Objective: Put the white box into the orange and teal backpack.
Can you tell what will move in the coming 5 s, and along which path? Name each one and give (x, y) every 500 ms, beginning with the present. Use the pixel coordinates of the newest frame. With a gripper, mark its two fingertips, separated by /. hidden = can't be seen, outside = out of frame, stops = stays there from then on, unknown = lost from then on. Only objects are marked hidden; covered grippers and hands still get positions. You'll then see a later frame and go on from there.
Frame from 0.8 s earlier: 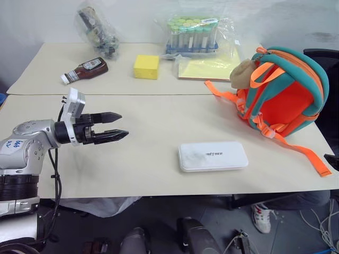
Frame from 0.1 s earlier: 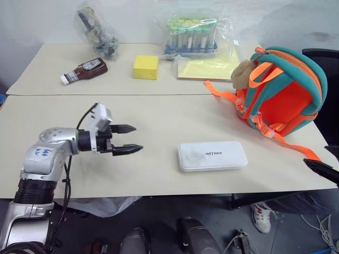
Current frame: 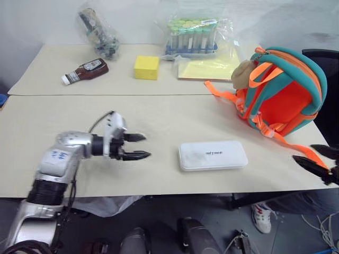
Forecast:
white box: (213, 156) (213, 156) (212, 154) (213, 154) (212, 153) (209, 143) (176, 110) (171, 102) (179, 101) (188, 100) (199, 94)
orange and teal backpack: (283, 92) (283, 92) (283, 92) (286, 93) (291, 94) (290, 94) (284, 92) (287, 86) (277, 98) (267, 111) (268, 119)
beige plush zipper charm: (243, 74) (243, 74) (243, 74) (246, 75) (251, 77) (250, 76) (245, 74) (246, 68) (244, 87) (242, 107) (242, 116)
left gripper: (151, 154)/(146, 138) (171, 158)/(169, 151) (171, 154)/(169, 149) (176, 150)/(173, 147) (191, 150)/(186, 151) (192, 140)/(187, 142) (157, 113)/(153, 116) (153, 107)/(149, 110) (156, 107)/(152, 105) (160, 107)/(155, 101) (168, 101)/(162, 93)
right gripper: (292, 156)/(310, 146) (260, 159)/(266, 154) (246, 161)/(247, 159) (246, 160)/(247, 158) (245, 160)/(246, 158) (252, 158)/(258, 154) (260, 120)/(284, 113) (239, 94)/(261, 86) (242, 114)/(260, 106) (245, 134)/(260, 126) (249, 148)/(261, 139)

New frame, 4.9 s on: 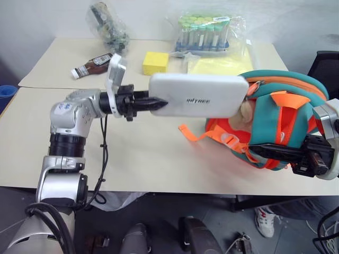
white box: (199, 96) (200, 89) (201, 82) (208, 88) (222, 113) (250, 124) hidden hidden hidden hidden hidden
orange and teal backpack: (268, 117) (270, 123) (273, 128) (275, 131) (276, 130) (272, 128) (270, 125) (271, 125) (267, 123) (260, 124) (262, 128)
beige plush zipper charm: (242, 115) (242, 120) (242, 125) (241, 129) (240, 132) (235, 128) (235, 124) (240, 119) (232, 97) (200, 95) (184, 133)
left gripper: (168, 103)/(163, 95) (168, 96)/(162, 88) (168, 90)/(161, 82) (176, 95)/(170, 85) (197, 115)/(195, 102) (222, 123)/(222, 105) (216, 127)/(216, 102) (238, 138)/(237, 116) (229, 106)/(226, 95) (191, 99)/(190, 91) (177, 135)/(176, 126)
right gripper: (248, 147)/(260, 139) (253, 152)/(265, 143) (258, 156)/(269, 147) (257, 158)/(268, 149) (246, 156)/(258, 147) (239, 152)/(252, 144) (239, 150)/(252, 143) (240, 151)/(253, 143) (244, 150)/(257, 144) (249, 152)/(261, 146) (251, 159)/(264, 151)

